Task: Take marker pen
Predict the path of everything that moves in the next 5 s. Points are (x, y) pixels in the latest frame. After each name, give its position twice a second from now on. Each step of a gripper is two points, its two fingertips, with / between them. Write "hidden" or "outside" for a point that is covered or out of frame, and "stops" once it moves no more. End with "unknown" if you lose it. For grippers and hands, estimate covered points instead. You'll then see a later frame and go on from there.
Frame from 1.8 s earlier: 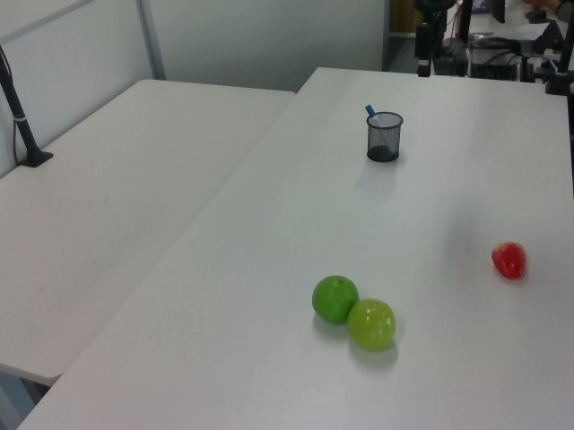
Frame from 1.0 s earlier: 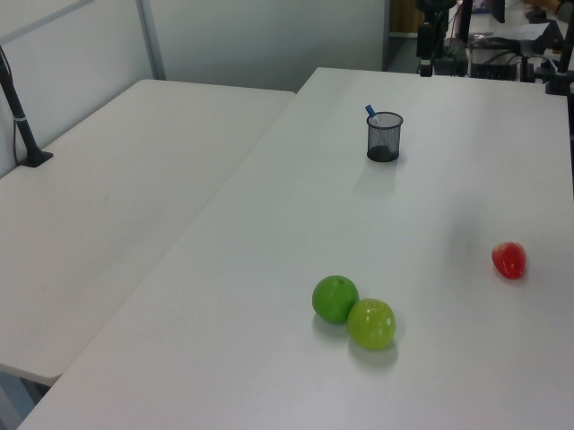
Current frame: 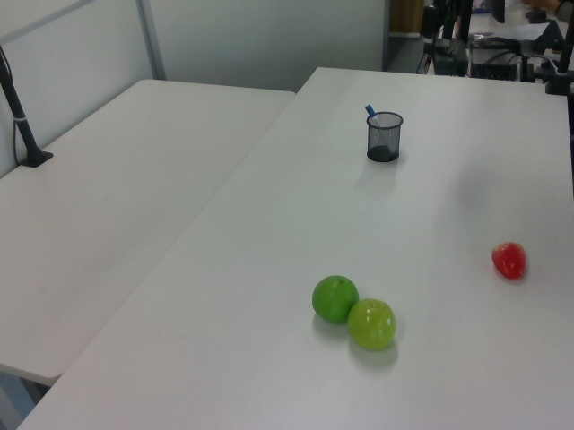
blue and white marker pen: (381, 131) (381, 131) (381, 131) (381, 131) (381, 131) (381, 131) (381, 131) (381, 129) (382, 122) (382, 112) (387, 92)
gripper: (445, 39)/(428, 53) (419, 58)/(401, 72) (398, 78)/(381, 93) (385, 92)/(368, 107) (374, 106)/(363, 116) (369, 111)/(364, 116) (368, 112)/(365, 115) (369, 111)/(365, 113) (370, 103)/(367, 106) (369, 93)/(366, 96) (377, 65)/(374, 67)

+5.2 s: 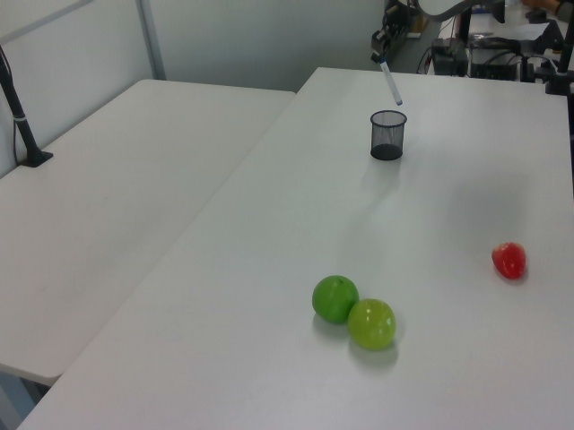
blue and white marker pen: (390, 81) (395, 77) (397, 90) (406, 126) (424, 157) (418, 181) (414, 190) (413, 198) (408, 215) (408, 218) (408, 223)
gripper: (379, 57)/(375, 60) (383, 54)/(379, 56) (381, 68)/(377, 71) (382, 110)/(380, 113) (397, 147)/(395, 151) (391, 171)/(389, 175) (387, 181)/(386, 185) (388, 181)/(386, 187) (390, 173)/(384, 190) (387, 164)/(380, 186) (409, 110)/(400, 129)

